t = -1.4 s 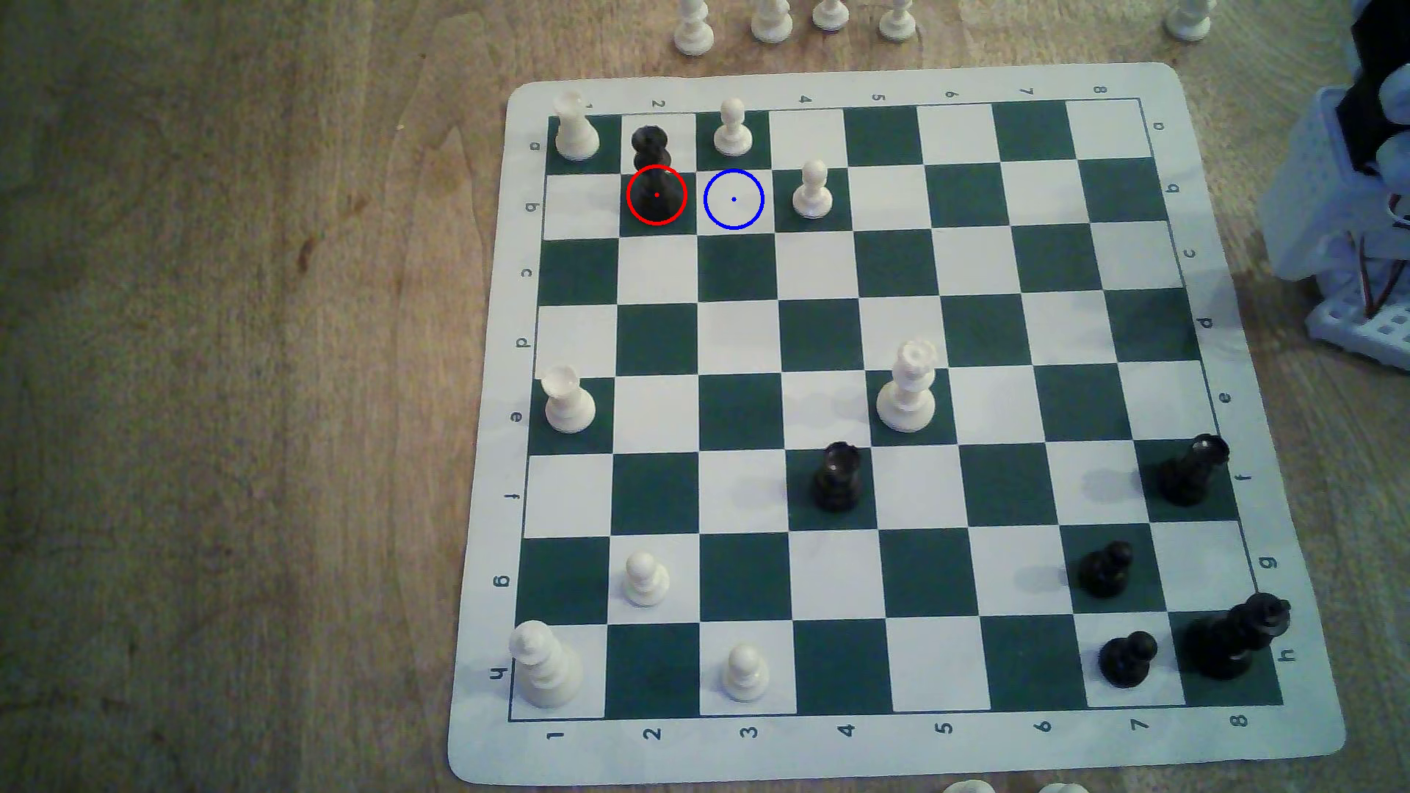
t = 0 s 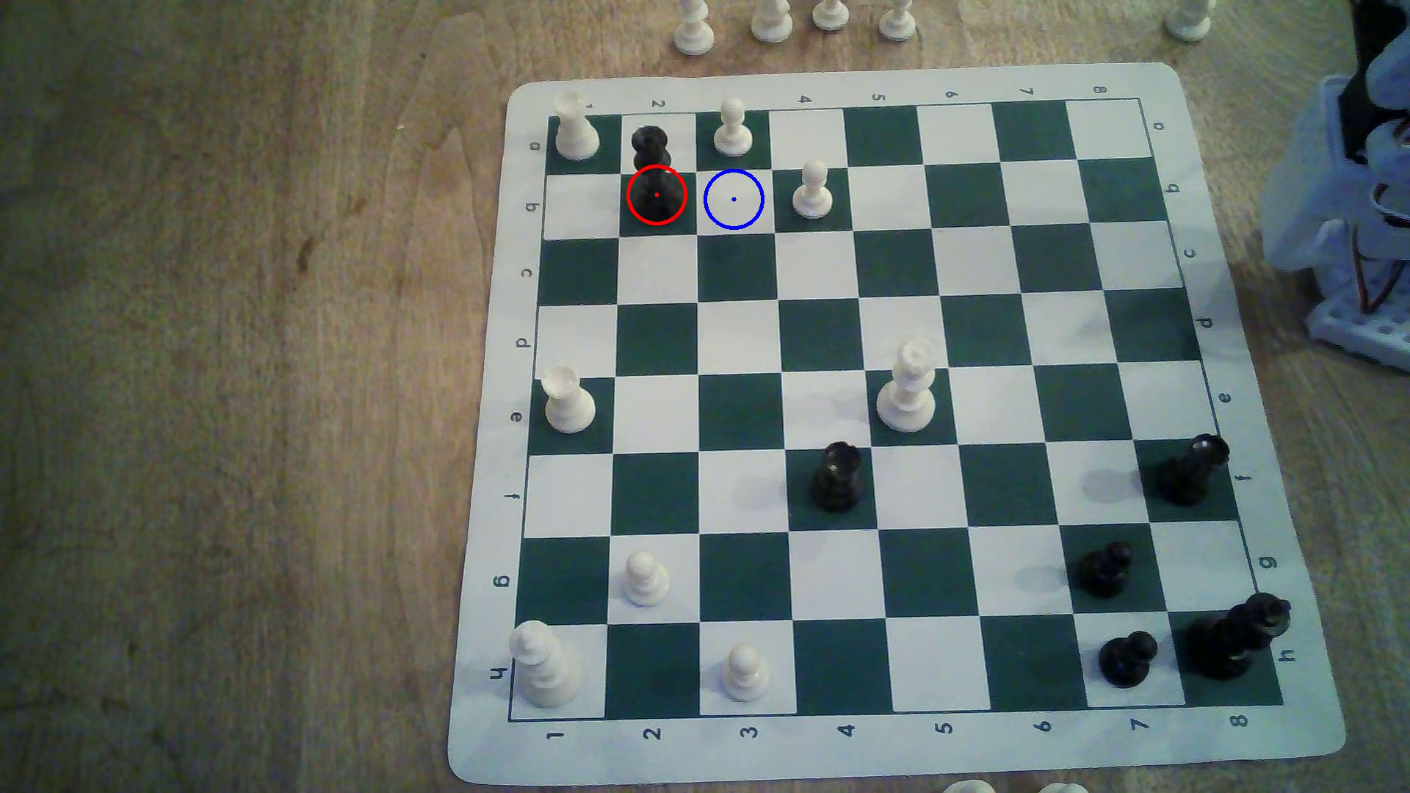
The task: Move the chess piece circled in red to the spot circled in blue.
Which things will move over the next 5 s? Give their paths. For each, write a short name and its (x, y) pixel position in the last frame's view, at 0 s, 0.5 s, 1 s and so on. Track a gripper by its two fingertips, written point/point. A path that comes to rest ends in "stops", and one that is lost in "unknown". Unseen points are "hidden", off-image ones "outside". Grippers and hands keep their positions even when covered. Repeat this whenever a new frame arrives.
black chess queen: (654, 174) (654, 174) (654, 174) (654, 174) (654, 174) (654, 174) (655, 175) (658, 166) (680, 151) (716, 132) (731, 160)
gripper: outside (895, 44)/outside (724, 170)/(728, 108) (667, 175)/(672, 108) (643, 193)/(649, 144) (657, 219)/(662, 170) (652, 206)/(655, 185) (653, 206)/(655, 188) (695, 179)/(696, 160) (714, 161)/(716, 142) (726, 192)/(727, 174)

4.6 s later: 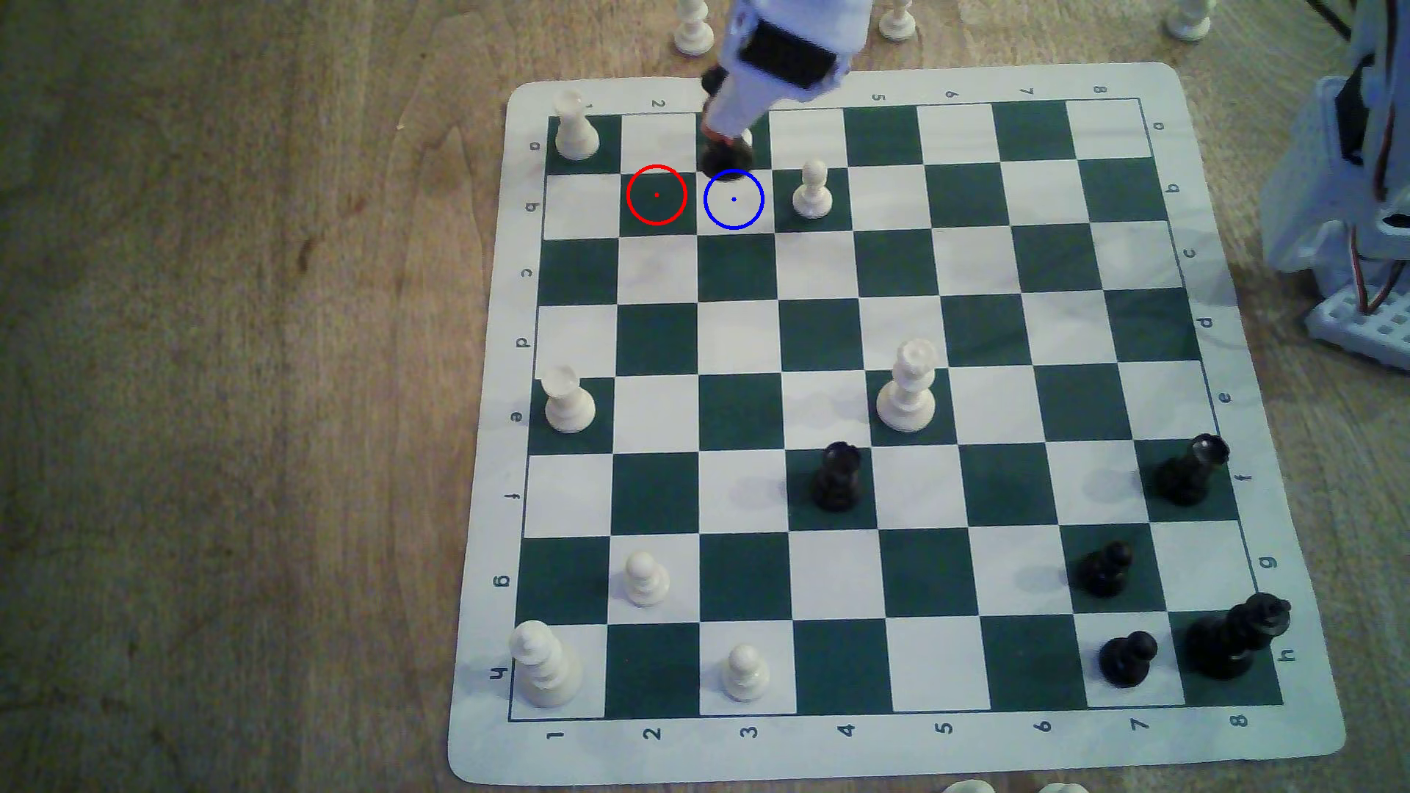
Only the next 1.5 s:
black chess queen: (723, 128) (734, 168) stops
gripper: (724, 169)/(725, 150) (728, 202)/(729, 184) (726, 204)/(727, 186) (729, 211)/(735, 146)

